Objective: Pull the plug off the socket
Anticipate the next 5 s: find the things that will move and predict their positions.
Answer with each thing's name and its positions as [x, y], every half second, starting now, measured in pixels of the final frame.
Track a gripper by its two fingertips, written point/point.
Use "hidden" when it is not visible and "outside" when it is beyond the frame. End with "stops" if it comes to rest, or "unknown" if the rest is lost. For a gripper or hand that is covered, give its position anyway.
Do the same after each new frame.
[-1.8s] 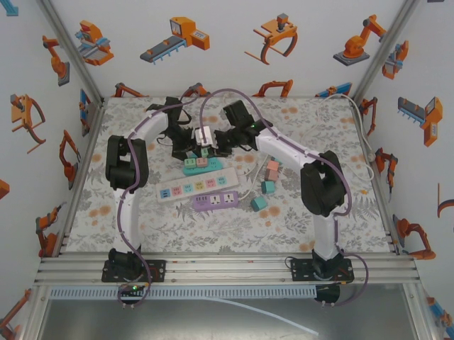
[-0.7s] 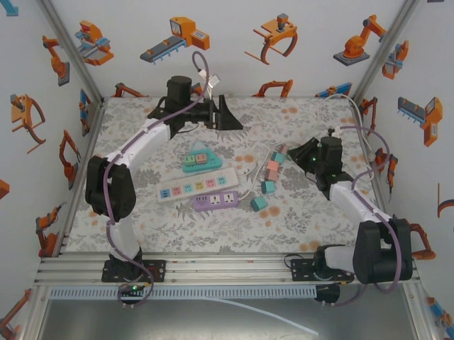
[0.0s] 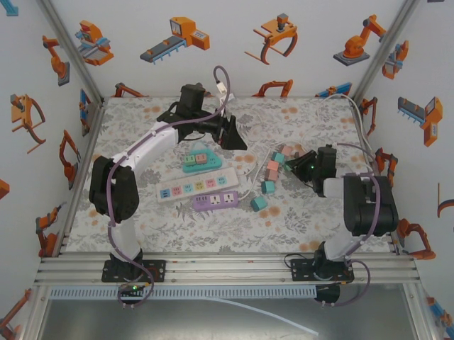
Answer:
robot's left gripper: [241, 126]/[249, 136] [239, 126]/[249, 137] [232, 117]/[245, 130] [204, 110]/[223, 114] [172, 118]/[194, 113] [150, 131]/[173, 122] [157, 136]/[178, 127] [180, 148]/[190, 144] [184, 153]/[193, 150] stops
robot's right gripper: [297, 157]/[300, 162] [296, 153]/[301, 162] [298, 148]/[307, 157] [281, 116]/[294, 115] [213, 140]/[216, 123] [195, 159]/[193, 145] [193, 161]/[192, 154] stops

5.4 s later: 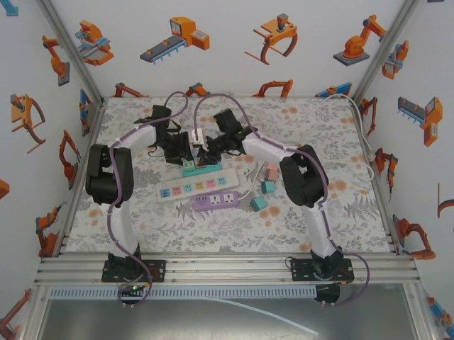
pink cube plug: [200, 162] [201, 162] [200, 164] [201, 165] [202, 166] [201, 143] [246, 120] [291, 160] [291, 169] [288, 174] [288, 177]
robot's left gripper: [183, 155]/[192, 153] [188, 153]/[198, 150] [189, 156]/[199, 154] [189, 157]/[199, 155] [190, 159]/[200, 157] [190, 159]/[200, 156] [193, 135]/[204, 132] [225, 127]/[234, 130] [239, 136]/[245, 150] [239, 139]/[245, 155] [231, 127]/[242, 141]
robot's right gripper: [192, 160]/[191, 154] [193, 161]/[192, 155] [192, 161]/[192, 155] [193, 164]/[192, 157] [194, 165]/[193, 159] [194, 142]/[194, 134] [248, 103]/[255, 101] [305, 150]/[309, 155] [302, 163]/[305, 169] [298, 164]/[302, 173] [300, 149]/[311, 160]

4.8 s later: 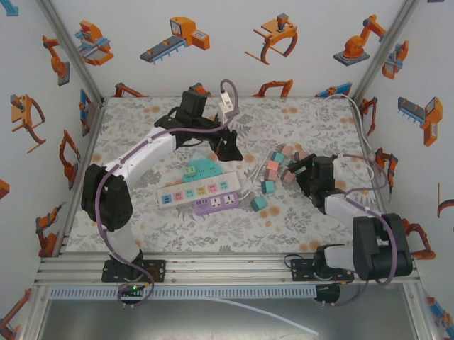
green cube plug: [190, 171] [190, 171] [190, 171] [189, 170] [188, 168] [186, 164] [184, 158] [182, 153] [184, 151] [187, 151] [205, 146]
teal triangular socket: [201, 168] [201, 168] [201, 168] [200, 168] [199, 167] [197, 164] [194, 160] [191, 157] [191, 155] [192, 156] [194, 158]
robot's left gripper: [239, 131]/[247, 147] [199, 115]/[216, 118] [152, 136]/[173, 128] [149, 146]/[170, 137] [152, 143]/[171, 133] [175, 144]/[186, 132] [182, 139]/[186, 132] [181, 140]/[185, 137] [177, 141]/[185, 137] [188, 144]/[193, 141] [187, 144]/[192, 142]
robot's right gripper: [301, 161]/[309, 175] [254, 123]/[269, 119] [194, 162]/[195, 144] [185, 174]/[183, 158] [182, 171]/[180, 164] [183, 165]/[181, 158] [178, 152]/[176, 143] [177, 149]/[177, 141] [179, 151]/[179, 143] [184, 152]/[183, 144] [188, 151]/[187, 142]

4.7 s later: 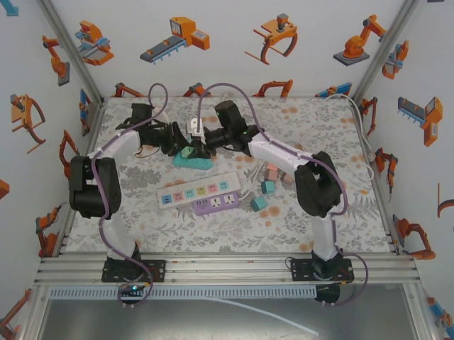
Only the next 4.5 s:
green cube plug: [187, 152] [216, 143] [245, 133] [262, 140] [271, 158] [280, 177] [283, 184] stops
teal triangular socket: [193, 157] [195, 158] [198, 158] [199, 160] [201, 162] stops
robot's left gripper: [188, 144]/[192, 140] [181, 152]/[186, 150] [191, 148]/[195, 145] [190, 151]/[199, 147] [191, 131]/[206, 130] [194, 129]/[210, 130] [193, 128]/[210, 130] [143, 139]/[165, 136] [122, 167]/[144, 160] [132, 158]/[154, 156]
robot's right gripper: [184, 151]/[184, 143] [201, 132]/[202, 123] [239, 122]/[244, 117] [279, 141]/[285, 143] [296, 171]/[300, 177] [287, 172]/[292, 179] [291, 174]/[300, 184] [329, 161]/[347, 175] [321, 160]/[345, 167] [310, 159]/[333, 164]

